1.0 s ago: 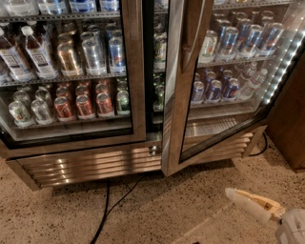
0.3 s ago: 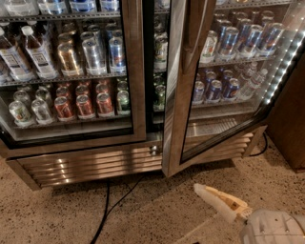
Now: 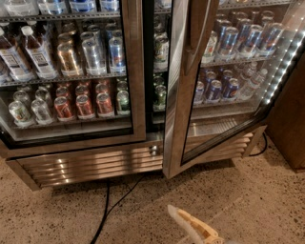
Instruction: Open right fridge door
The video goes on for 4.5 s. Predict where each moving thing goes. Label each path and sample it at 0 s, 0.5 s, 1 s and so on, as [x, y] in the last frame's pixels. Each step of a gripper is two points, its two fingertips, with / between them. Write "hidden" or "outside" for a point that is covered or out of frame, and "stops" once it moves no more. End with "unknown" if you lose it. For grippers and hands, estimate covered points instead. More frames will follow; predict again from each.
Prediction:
glass fridge door with steel frame: [227, 71] [228, 72] [229, 73] [236, 76] [254, 82] [268, 76] [266, 58] [269, 63] [271, 69] [271, 69]
robot gripper: [169, 207]/[133, 242] [171, 205]/[135, 242] [178, 202]/[141, 242] [177, 191]/[140, 242] [173, 160]/[138, 242] [173, 159]/[138, 242] [173, 160]/[138, 242] [173, 160]/[138, 242] [173, 160]/[138, 242] [165, 136]/[129, 233]

